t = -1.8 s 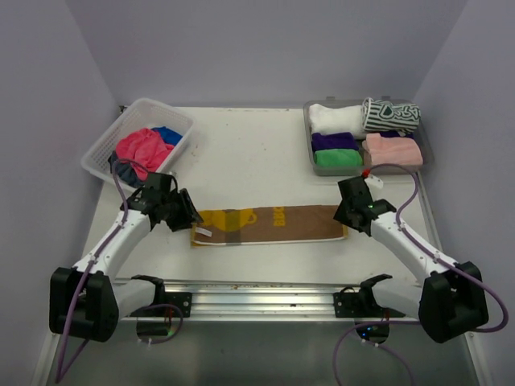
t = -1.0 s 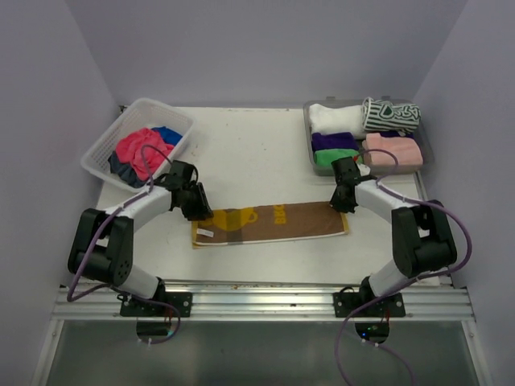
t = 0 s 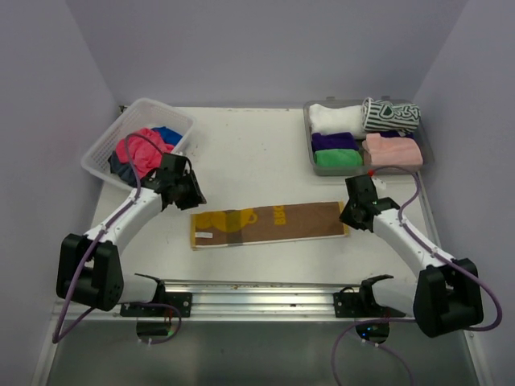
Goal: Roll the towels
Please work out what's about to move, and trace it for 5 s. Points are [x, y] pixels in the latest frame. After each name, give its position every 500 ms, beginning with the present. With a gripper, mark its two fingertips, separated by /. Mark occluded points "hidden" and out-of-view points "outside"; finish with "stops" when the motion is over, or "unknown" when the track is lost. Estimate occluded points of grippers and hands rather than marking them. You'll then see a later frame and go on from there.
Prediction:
brown and yellow towel: [270, 224] [270, 224] [270, 224] [270, 224] [269, 223] [264, 218] [259, 214] [259, 213] [264, 210] [275, 215] [276, 217]
robot's left gripper: [198, 204]/[205, 201] [194, 211]/[202, 208] [185, 223]/[199, 218] [187, 236]/[200, 232] [202, 233]/[202, 233] [193, 204]/[193, 204] [193, 200]/[193, 200] [193, 196]/[193, 196] [217, 184]/[217, 184] [247, 193]/[247, 193] [253, 200]/[253, 200]
robot's right gripper: [346, 221]/[347, 222] [342, 217]/[353, 220] [340, 220]/[343, 221] [341, 220]/[342, 220] [340, 220]/[341, 220] [338, 215]/[343, 217] [309, 216]/[309, 216] [269, 207]/[269, 207] [293, 202]/[293, 202] [327, 230]/[329, 231] [328, 228]/[329, 228]

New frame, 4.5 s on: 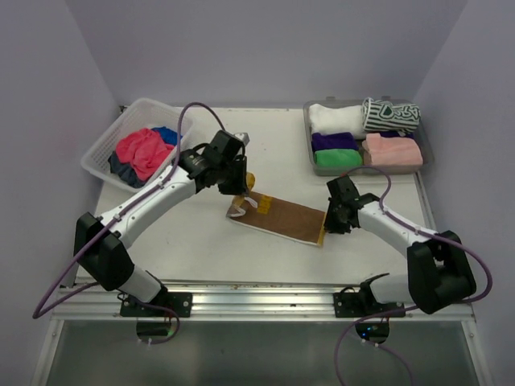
brown and yellow towel: [275, 216] [276, 217] [276, 217] [268, 216] [261, 216] [262, 216] stops
robot's left gripper: [248, 193]/[248, 193] [253, 200]/[253, 200] [255, 199]/[255, 199] [258, 205]/[258, 205] [272, 211]/[272, 211] [285, 211]/[285, 211] [290, 214]/[290, 214] [288, 217]/[296, 216] [271, 199]/[278, 198] [247, 206]/[253, 205] [244, 204]/[249, 203]
robot's right gripper: [327, 230]/[329, 231] [328, 228]/[329, 228] [323, 225]/[327, 226] [316, 221]/[318, 222] [301, 218]/[303, 219] [300, 218]/[302, 219] [300, 218]/[302, 219] [301, 219]/[304, 219] [306, 210]/[312, 211] [294, 209]/[296, 209] [300, 200]/[303, 200]

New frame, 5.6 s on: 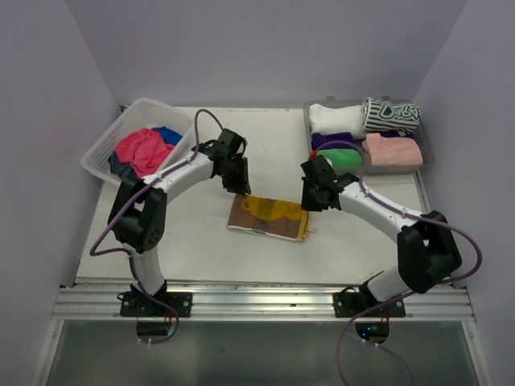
brown and yellow towel: [268, 217] [260, 222] stops
robot's left gripper: [246, 194]/[250, 193] [241, 205]/[245, 205] [224, 236]/[229, 235] [244, 206]/[248, 206] [247, 214]/[251, 213] [238, 212]/[245, 212] [242, 245]/[247, 244] [238, 246]/[243, 246] [236, 256]/[247, 256] [243, 256]/[248, 255] [244, 255]/[251, 255]
robot's right gripper: [304, 208]/[306, 209] [301, 227]/[304, 227] [276, 183]/[278, 183] [281, 195]/[284, 195] [265, 231]/[268, 231] [273, 230]/[277, 230] [273, 246]/[277, 246] [275, 244]/[279, 243] [276, 253]/[285, 252] [276, 255]/[280, 254] [274, 255]/[281, 254]

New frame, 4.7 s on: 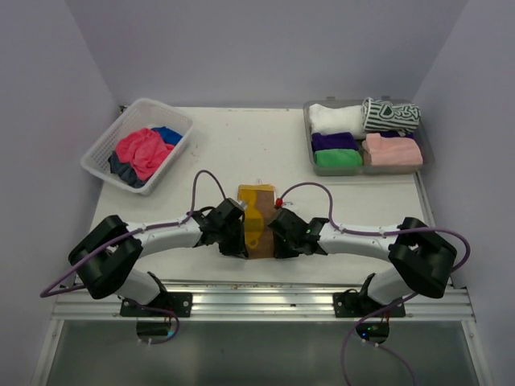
robot's left gripper: [246, 256]/[247, 256] [242, 256]/[249, 256] [244, 257]/[244, 257] [248, 240]/[248, 240] [238, 250]/[249, 250] [250, 245]/[251, 245] [246, 253]/[247, 253] [239, 251]/[248, 250] [242, 261]/[248, 260] [246, 260]/[246, 260] [252, 244]/[252, 244]
robot's right gripper: [275, 254]/[280, 254] [275, 256]/[279, 256] [277, 255]/[277, 255] [280, 244]/[280, 244] [282, 250]/[290, 248] [280, 250]/[283, 249] [276, 252]/[278, 252] [280, 252]/[287, 250] [280, 258]/[287, 256] [282, 257]/[282, 257] [280, 249]/[280, 249]

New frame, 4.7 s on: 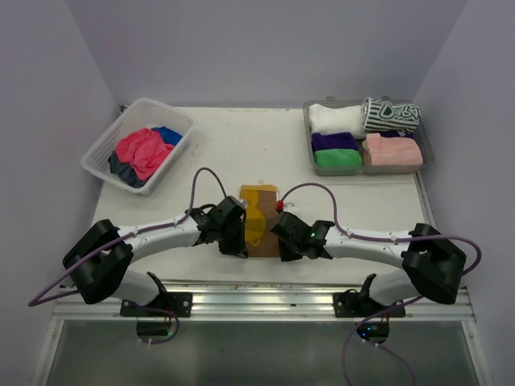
brown and yellow towel: [260, 222] [259, 214] [258, 212] [258, 215] [258, 215] [272, 229] [276, 229] [274, 229] stops
robot's left gripper: [247, 255]/[247, 255] [249, 240]/[249, 240] [243, 235]/[244, 235] [242, 235]/[246, 235] [242, 244]/[243, 244] [233, 232]/[237, 231] [214, 223]/[220, 221] [209, 234]/[215, 232] [219, 249]/[236, 242] [235, 246]/[239, 244] [236, 245]/[236, 245]
robot's right gripper: [282, 255]/[282, 255] [279, 242]/[279, 242] [277, 230]/[277, 230] [276, 237]/[281, 236] [267, 236]/[268, 236] [260, 249]/[266, 248] [239, 259]/[249, 250] [249, 253]/[249, 253] [244, 252]/[244, 252] [243, 255]/[245, 254] [233, 255]/[244, 244]

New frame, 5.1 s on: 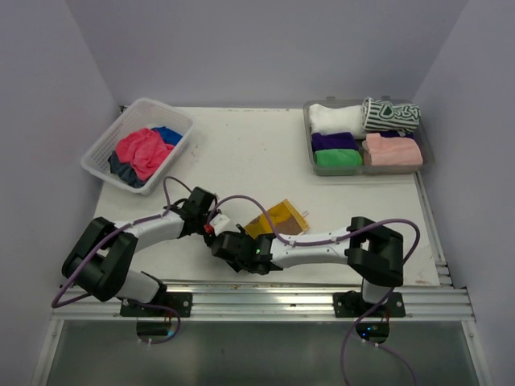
robot's left gripper: [236, 245]/[236, 245] [233, 245]/[236, 243] [224, 237]/[233, 231] [233, 238]/[237, 235] [239, 237]/[241, 236] [245, 235]/[246, 235] [248, 235]/[249, 234] stops
robot's right gripper: [235, 257]/[245, 246] [241, 252]/[241, 252] [245, 249]/[245, 249] [247, 247]/[247, 247] [245, 246]/[246, 246] [246, 245]/[247, 247] [237, 235]/[237, 235] [253, 252]/[253, 252] [260, 255]/[260, 255] [249, 249]/[256, 245] [251, 255]/[260, 247]

